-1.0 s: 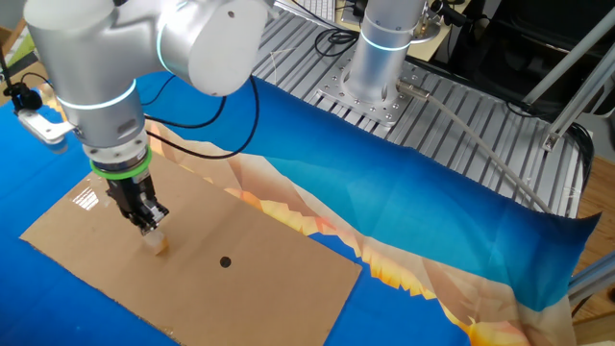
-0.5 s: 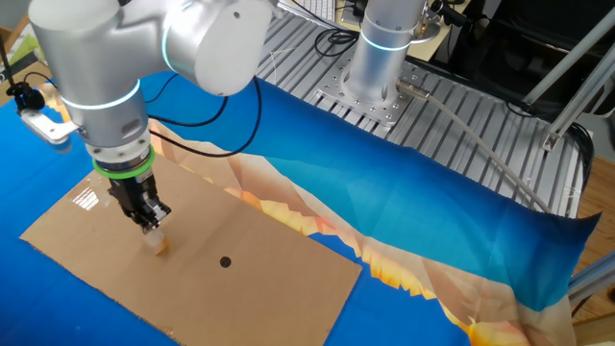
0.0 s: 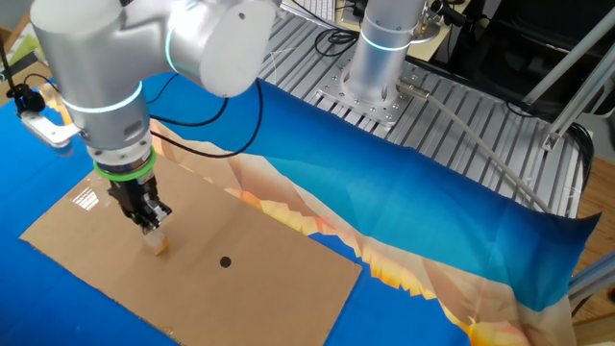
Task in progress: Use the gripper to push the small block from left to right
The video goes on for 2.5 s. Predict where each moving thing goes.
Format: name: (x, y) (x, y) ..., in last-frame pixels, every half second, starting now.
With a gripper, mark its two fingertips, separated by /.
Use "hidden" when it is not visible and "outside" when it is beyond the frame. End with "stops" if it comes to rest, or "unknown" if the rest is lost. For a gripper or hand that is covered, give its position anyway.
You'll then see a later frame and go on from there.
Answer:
gripper: (140, 240)/(140, 240) (142, 241)/(142, 241) (150, 241)/(150, 241) (147, 235)/(147, 235) (144, 214)/(144, 214) (144, 202)/(144, 202)

